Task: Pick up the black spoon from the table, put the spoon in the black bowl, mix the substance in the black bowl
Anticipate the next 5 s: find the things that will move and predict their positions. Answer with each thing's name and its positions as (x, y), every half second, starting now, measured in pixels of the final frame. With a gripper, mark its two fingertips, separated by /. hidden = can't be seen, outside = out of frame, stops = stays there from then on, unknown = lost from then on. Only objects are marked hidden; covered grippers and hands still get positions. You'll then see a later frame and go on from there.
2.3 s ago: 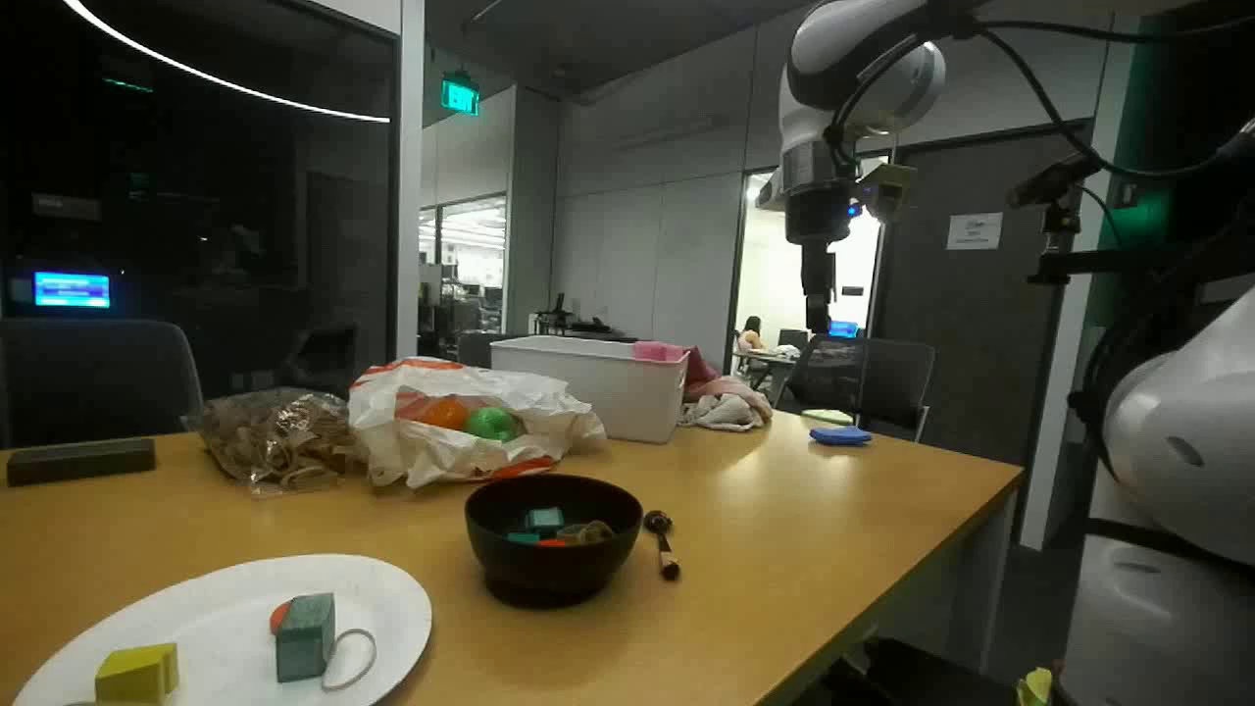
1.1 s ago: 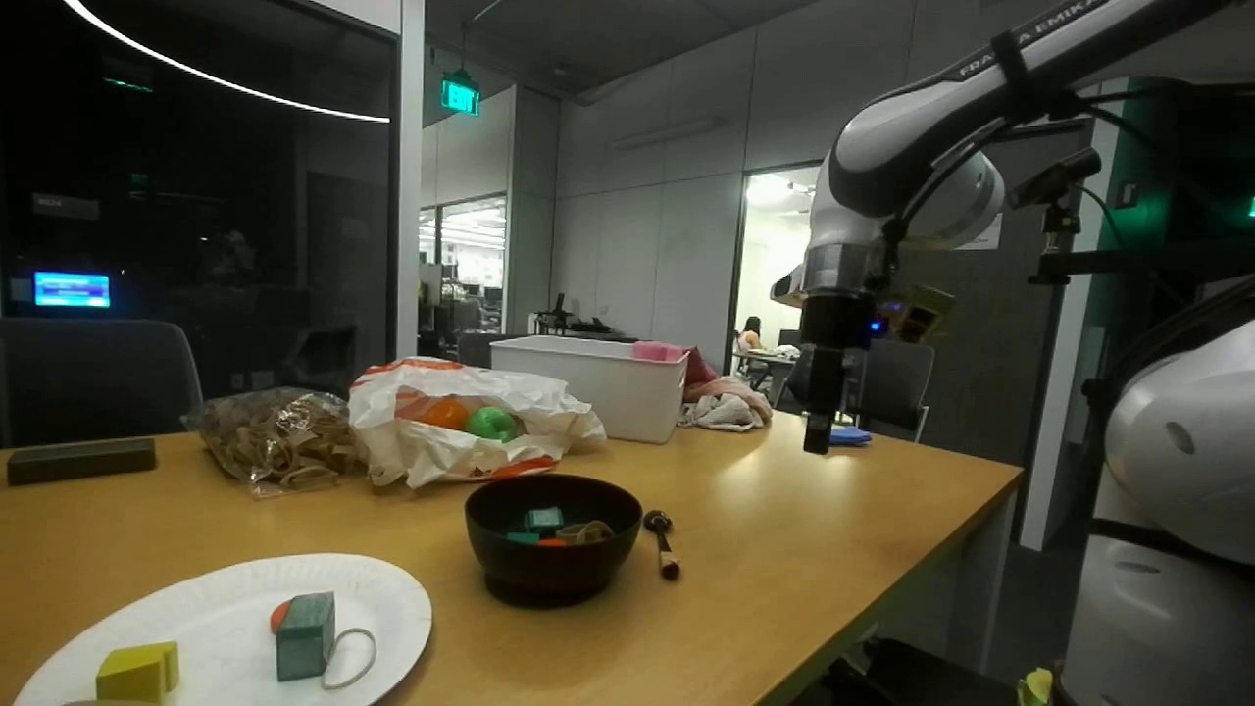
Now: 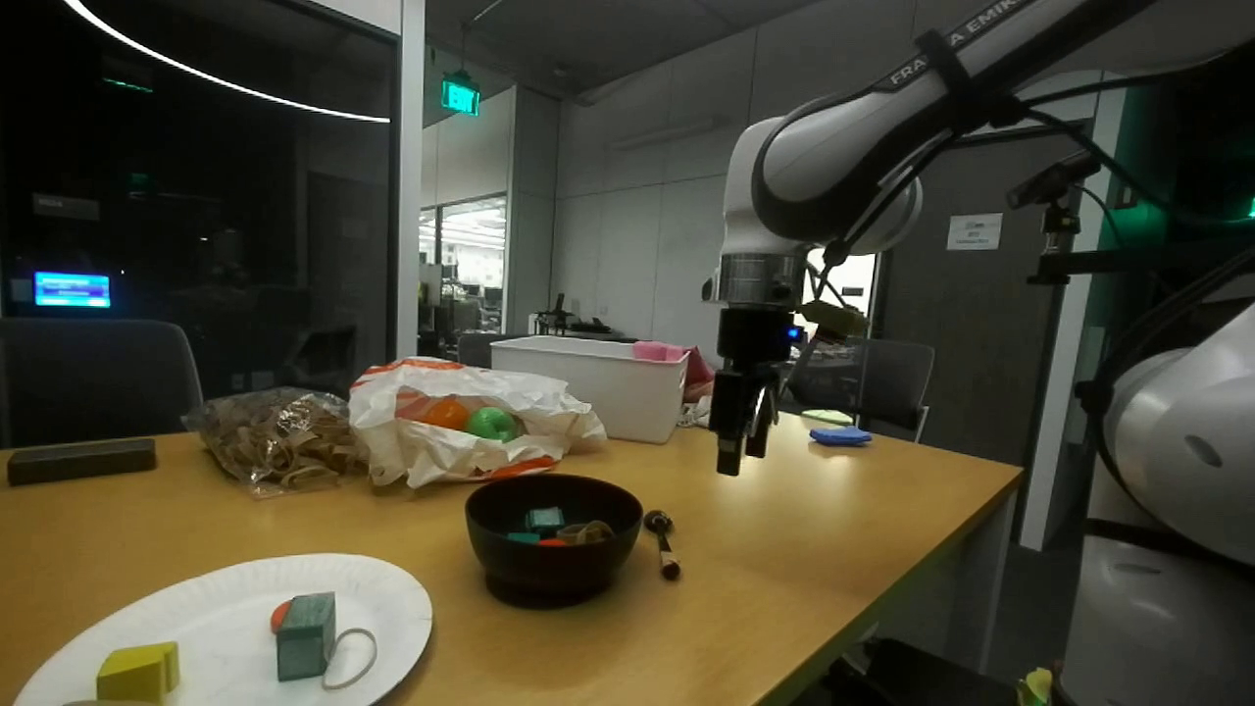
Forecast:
black spoon: (663, 543) (663, 543) (663, 543) (660, 546) (650, 546) (642, 517) (637, 469) (633, 431) (632, 431) (619, 433) (604, 435)
black bowl: (553, 537) (553, 537) (547, 533) (541, 526) (525, 543) (516, 555) stops
gripper: (755, 453)/(731, 471) (731, 497)/(706, 522) (689, 531)/(654, 561) (673, 546)/(644, 570) (657, 550)/(648, 557) (676, 540)/(671, 547) (678, 486)/(676, 495) (653, 420)/(653, 431) (661, 414)/(665, 427) (668, 430)/(675, 443) (637, 415)/(645, 428)

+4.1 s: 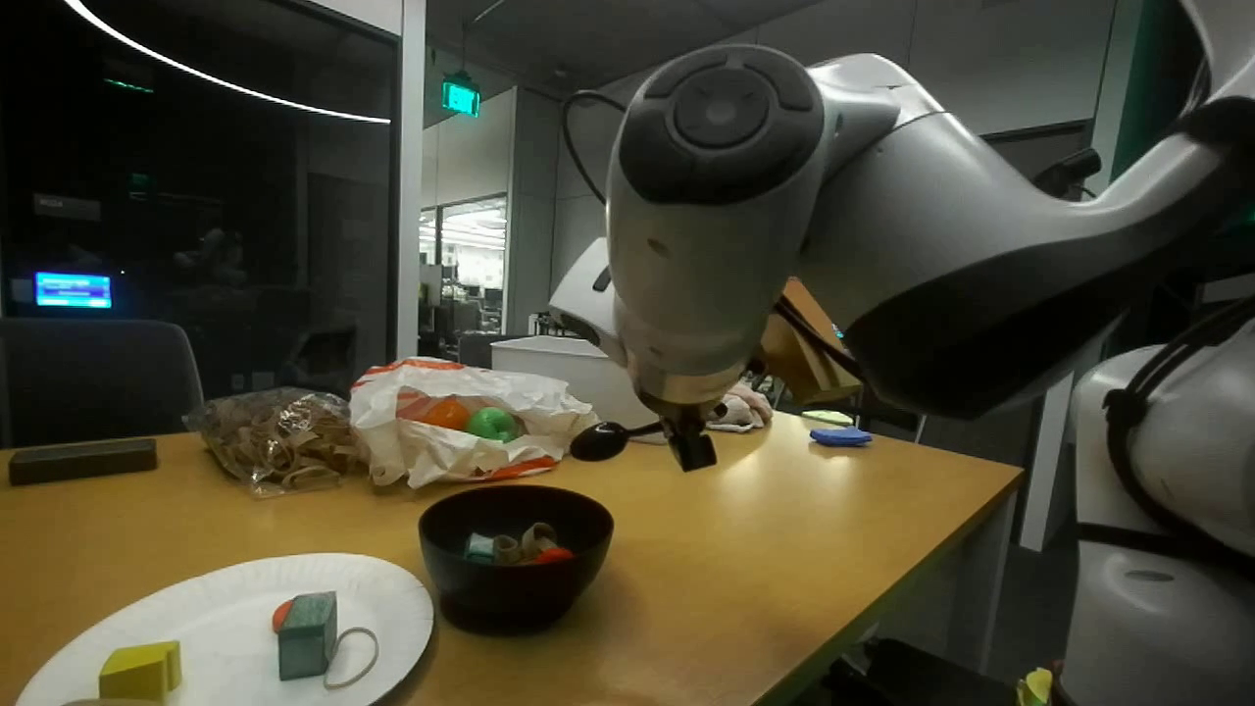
black spoon: (631, 431) (617, 433) (602, 435) (594, 453) (591, 482) (587, 512) stops
gripper: (665, 415)/(669, 427) (664, 433)/(672, 446) (634, 411)/(642, 424) (626, 433)/(635, 445) (621, 452)/(646, 486) (613, 452)/(664, 532) (640, 451)/(698, 544) (682, 455)/(750, 544) (644, 441)/(708, 528) (599, 419)/(644, 490) (615, 424)/(647, 485)

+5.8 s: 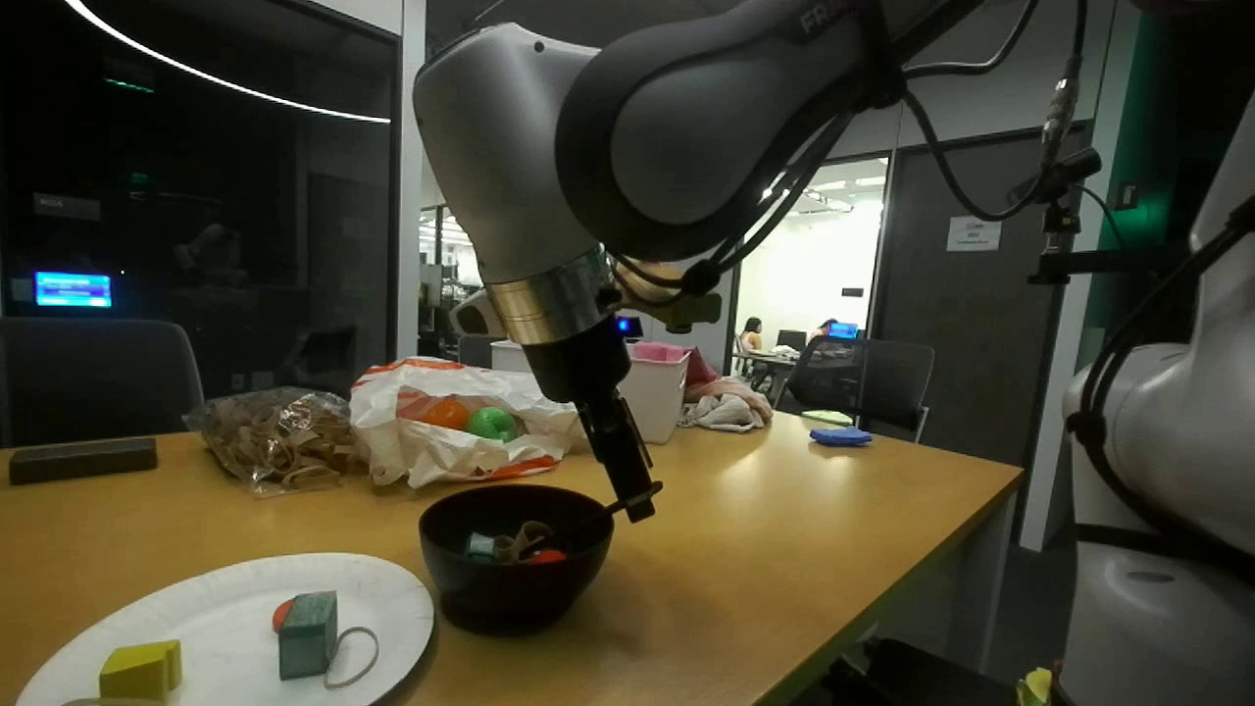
black spoon: (586, 518) (586, 518) (586, 518) (586, 518) (588, 517) (590, 514) (585, 494) (566, 483) (531, 483) (497, 484) (501, 472)
gripper: (615, 453)/(641, 510) (623, 456)/(647, 510) (631, 466)/(654, 518) (632, 472)/(656, 525) (637, 489)/(651, 522) (638, 500)/(643, 512) (635, 464)/(642, 476) (616, 424)/(627, 435) (617, 428)/(630, 438) (546, 451)/(559, 461) (529, 400)/(542, 409)

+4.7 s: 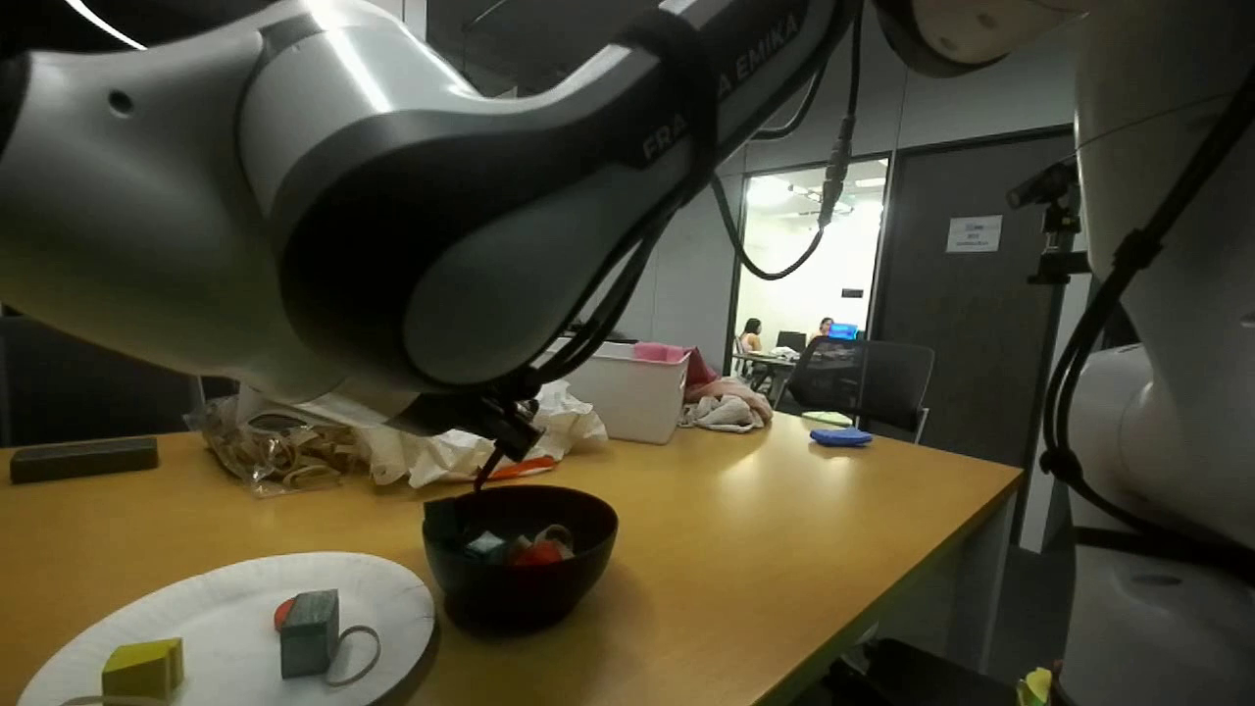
black spoon: (480, 484) (520, 461) (573, 469) (600, 490) (572, 493) (532, 491) (572, 477) (608, 487) (588, 493) (560, 482) (592, 473)
orange ball: (537, 561) (542, 564) (543, 565) (543, 565) (517, 555) (483, 542) (497, 560) (520, 558) (509, 558) (485, 553) (479, 551)
gripper: (519, 422)/(532, 432) (552, 389)/(565, 397) (597, 390)/(610, 396) (626, 435)/(640, 440) (574, 478)/(587, 484) (540, 445)/(554, 452) (594, 410)/(608, 416) (630, 422)/(644, 426) (591, 473)/(604, 479) (559, 427)/(572, 434) (623, 395)/(636, 401)

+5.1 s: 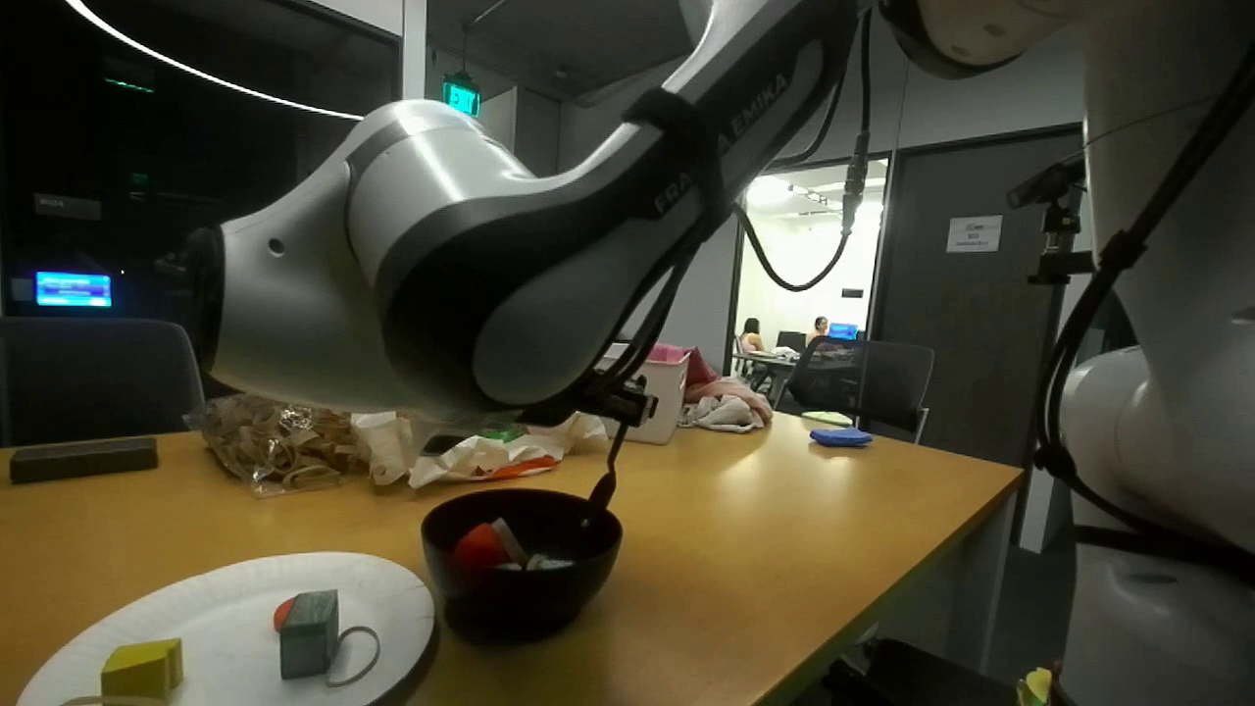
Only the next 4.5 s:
black spoon: (608, 471) (606, 496) (563, 510) (568, 503) (604, 498) (546, 524) (526, 502) (554, 499) (543, 506) (552, 515)
black bowl: (522, 563) (520, 563) (513, 564) (513, 564) (518, 563) (504, 564) (490, 557) (511, 544) stops
orange ball: (480, 551) (479, 553) (497, 541) (502, 538) (498, 543) (510, 543) (531, 544) (559, 560) (555, 551) (553, 551)
gripper: (634, 400)/(648, 405) (629, 448)/(643, 452) (570, 481)/(584, 486) (592, 432)/(606, 437) (621, 449)/(635, 453) (559, 485)/(573, 491) (546, 445)/(560, 451) (573, 449)/(588, 455) (568, 443)/(595, 455) (532, 392)/(590, 430)

